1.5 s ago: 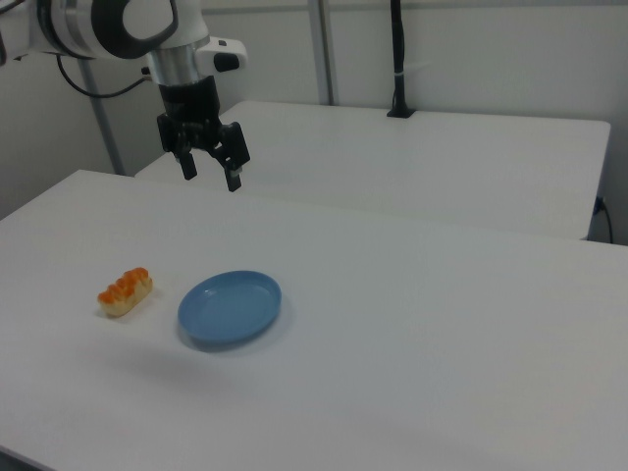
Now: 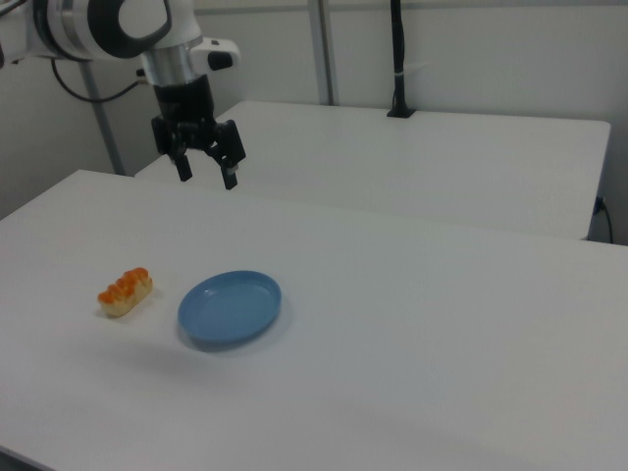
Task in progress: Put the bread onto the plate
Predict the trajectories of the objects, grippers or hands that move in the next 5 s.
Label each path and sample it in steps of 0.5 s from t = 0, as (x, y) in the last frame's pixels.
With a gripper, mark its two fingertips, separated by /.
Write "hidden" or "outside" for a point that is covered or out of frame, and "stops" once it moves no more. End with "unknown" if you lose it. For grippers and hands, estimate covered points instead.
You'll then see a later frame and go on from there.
orange-topped bread roll: (126, 291) (126, 291) (126, 292) (126, 292) (126, 292) (127, 289) (141, 280) (191, 258) (222, 273) (229, 289) (232, 294)
gripper: (232, 188)/(190, 182) (203, 208)/(161, 208) (163, 237)/(126, 234) (139, 271)/(111, 261) (133, 285)/(108, 273) (139, 297)/(115, 288) (140, 282)/(127, 278) (202, 243)/(185, 240) (237, 278)/(220, 275) (244, 302)/(227, 298) (252, 301)/(220, 293)

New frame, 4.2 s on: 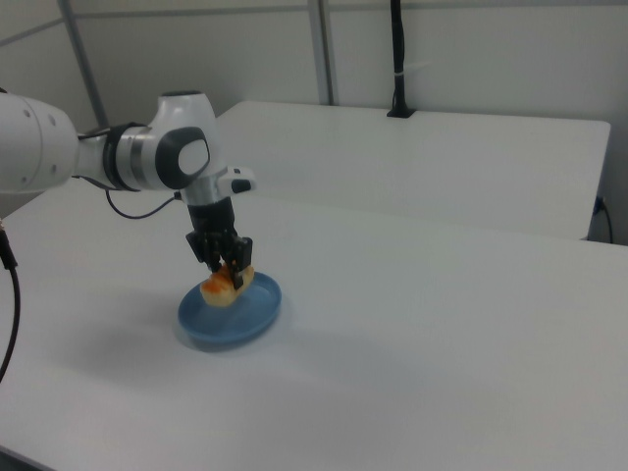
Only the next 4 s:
orange-topped bread roll: (228, 285) (230, 290) (232, 296) stops
gripper: (239, 288)/(223, 284) (246, 306)/(227, 302) (252, 291)/(219, 283) (237, 218)/(203, 211) (248, 193)/(216, 178) (271, 183)/(226, 173) (259, 180)/(214, 167) (251, 179)/(207, 165) unknown

